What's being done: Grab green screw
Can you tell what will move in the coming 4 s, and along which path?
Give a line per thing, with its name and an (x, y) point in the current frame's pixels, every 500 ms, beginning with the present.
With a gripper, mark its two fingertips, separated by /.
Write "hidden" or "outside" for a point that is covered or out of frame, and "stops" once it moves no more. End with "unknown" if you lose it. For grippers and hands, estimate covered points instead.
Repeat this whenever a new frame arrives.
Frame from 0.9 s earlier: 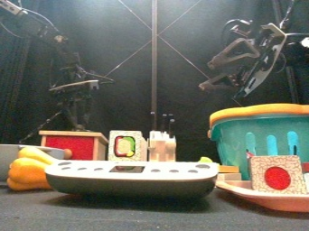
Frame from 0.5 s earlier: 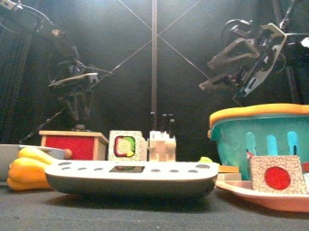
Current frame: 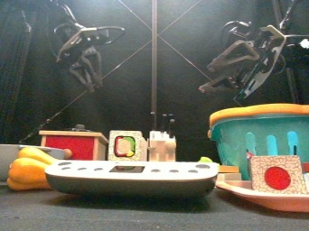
robot's left gripper: (92, 88)/(104, 80) (74, 61)/(71, 39) outside outside outside outside outside outside outside
robot's right gripper: (215, 59)/(204, 85) (208, 63)/(198, 88) (201, 70)/(194, 94) (201, 68)/(192, 92) (200, 65)/(189, 87) stops

